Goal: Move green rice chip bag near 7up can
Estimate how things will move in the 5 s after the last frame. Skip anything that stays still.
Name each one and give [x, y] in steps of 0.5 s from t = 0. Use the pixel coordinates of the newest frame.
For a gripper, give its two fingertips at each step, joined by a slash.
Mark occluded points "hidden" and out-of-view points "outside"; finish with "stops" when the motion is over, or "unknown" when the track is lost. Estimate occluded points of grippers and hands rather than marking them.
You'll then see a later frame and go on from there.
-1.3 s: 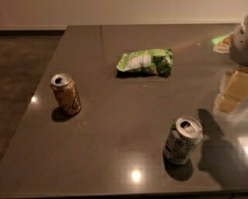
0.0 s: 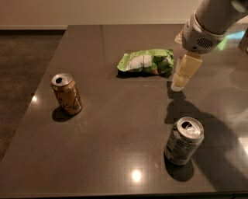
green rice chip bag: [145, 62] [145, 62] [145, 62] [145, 62] [145, 62] [146, 62] [152, 65] [161, 73] [168, 85] [173, 94] [179, 101]
robot gripper: [176, 89]/[176, 40] [165, 82]/[168, 39] [160, 76]/[165, 38] [160, 72]/[164, 42] [159, 68]/[161, 55] [160, 67]/[162, 56] [166, 65]/[167, 57] [175, 69]/[175, 60] [183, 78]/[183, 67] [190, 88]/[189, 76] [198, 94]/[196, 82]

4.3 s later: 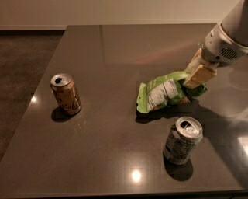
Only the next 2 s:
green rice chip bag: [170, 92] [177, 99] [180, 105] [181, 109] [179, 112]
robot gripper: [188, 86]/[187, 74] [195, 92]/[194, 80] [200, 99]/[198, 85] [202, 106]/[200, 85] [204, 116]/[201, 73]

